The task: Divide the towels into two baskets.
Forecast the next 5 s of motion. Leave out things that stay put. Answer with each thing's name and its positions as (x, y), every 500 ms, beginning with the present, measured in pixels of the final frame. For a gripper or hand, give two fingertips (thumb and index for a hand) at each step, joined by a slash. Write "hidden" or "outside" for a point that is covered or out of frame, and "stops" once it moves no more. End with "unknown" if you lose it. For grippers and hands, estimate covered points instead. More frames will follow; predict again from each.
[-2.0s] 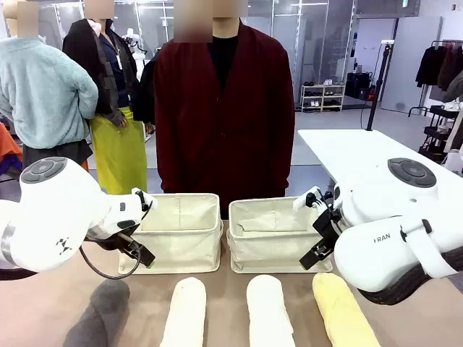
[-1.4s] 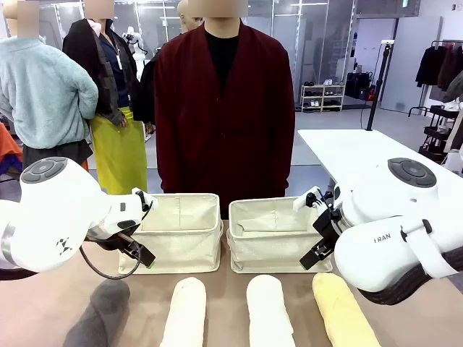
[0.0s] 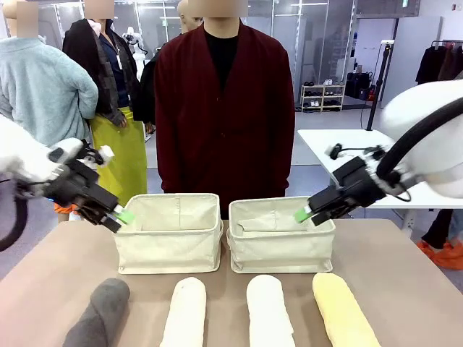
hand on the left: outside outside outside outside outside outside (173, 188)/(163, 202) (169, 186)/(159, 200) (159, 187)/(151, 202) (161, 190)/(155, 207) (164, 191)/(158, 208)
robot's left gripper: (135, 225)/(123, 230) (44, 188)/(60, 213) outside outside outside outside outside outside (64, 221)/(47, 238) (80, 274)/(53, 284) (81, 274)/(54, 285)
robot's right gripper: (312, 223)/(295, 220) (384, 226)/(382, 202) (462, 222)/outside outside stops

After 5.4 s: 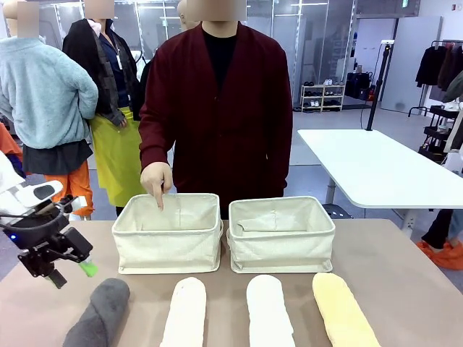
dark gray rolled towel: (99, 316) (100, 316) (101, 317) (102, 317) (102, 317) (103, 316) (98, 301) (107, 296) (111, 289) (130, 258) (148, 227)
robot's left gripper: (93, 277)/(65, 287) (111, 285)/(78, 295) (113, 299)/(79, 308) (121, 311)/(87, 318) (116, 319)/(108, 320) (121, 312)/(106, 314) (120, 288)/(107, 284) (137, 287)/(128, 277) (138, 284)/(130, 272) (150, 233)/(148, 219) (171, 206)/(173, 194)

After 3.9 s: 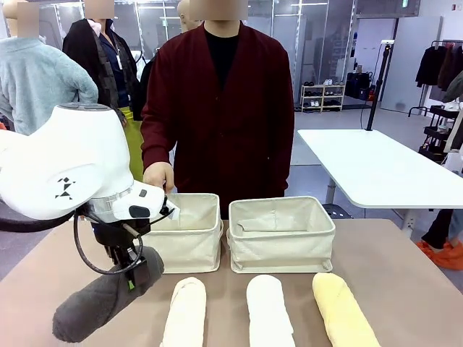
dark gray rolled towel: (107, 295) (126, 264) (145, 233) (163, 202) (164, 213) (180, 229) stops
robot's left gripper: (136, 288)/(127, 278) (146, 244)/(143, 230) (166, 208)/(169, 196) (177, 207)/(180, 196) (175, 219)/(179, 203) (176, 216)/(180, 193) (178, 218)/(181, 194) (178, 217)/(181, 194) (174, 211)/(174, 189) (116, 214)/(113, 203) (24, 237)/(30, 242)

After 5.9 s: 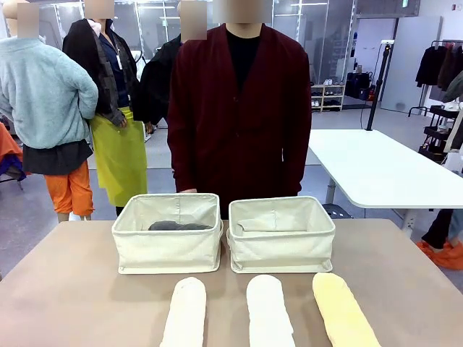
pale pink rolled towel: (185, 314) (185, 314) (185, 314) (185, 314) (185, 314) (185, 314) (185, 315) (186, 315) (187, 315) (185, 306) (182, 295)
hand on the left: (195, 197)/(187, 208) (189, 171)/(185, 181) (182, 178)/(175, 192) (174, 185)/(164, 202) (169, 184)/(161, 200) (167, 186)/(161, 202) stops
robot's left gripper: outside outside outside outside (27, 270)/(28, 284) (107, 250)/(92, 268) (161, 277)/(137, 292) (193, 304)/(166, 317) (200, 323)/(183, 330) (203, 323)/(190, 328) (201, 293)/(190, 294)

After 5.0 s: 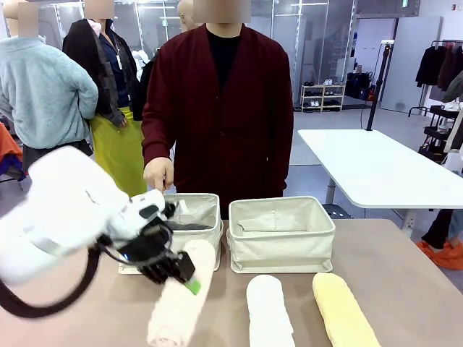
pale pink rolled towel: (182, 295) (126, 266) (108, 251) (122, 240) (146, 219) (166, 202) hidden hidden hidden hidden hidden
robot's left gripper: (201, 293)/(190, 294) (123, 273)/(118, 263) (124, 250)/(123, 237) (136, 236)/(138, 222) (162, 214)/(167, 203) (166, 211)/(172, 197) (164, 215)/(172, 195) (165, 215)/(171, 192) (166, 215)/(174, 192) (171, 208)/(174, 188) (95, 185)/(102, 184)

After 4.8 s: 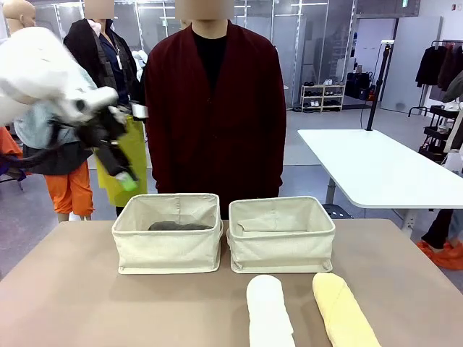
hand on the right: outside outside outside (263, 202)/(268, 213) (279, 177)/(285, 192) (284, 189)/(293, 206) (281, 191)/(290, 208) (274, 191)/(284, 208) (270, 192)/(281, 209) stops
robot's left gripper: (134, 190)/(139, 181) (49, 198)/(55, 206) outside outside stops
robot's right gripper: outside outside outside outside outside outside outside (434, 230)/(424, 203) (389, 256)/(366, 233) (381, 286)/(351, 268) (363, 297)/(332, 282)

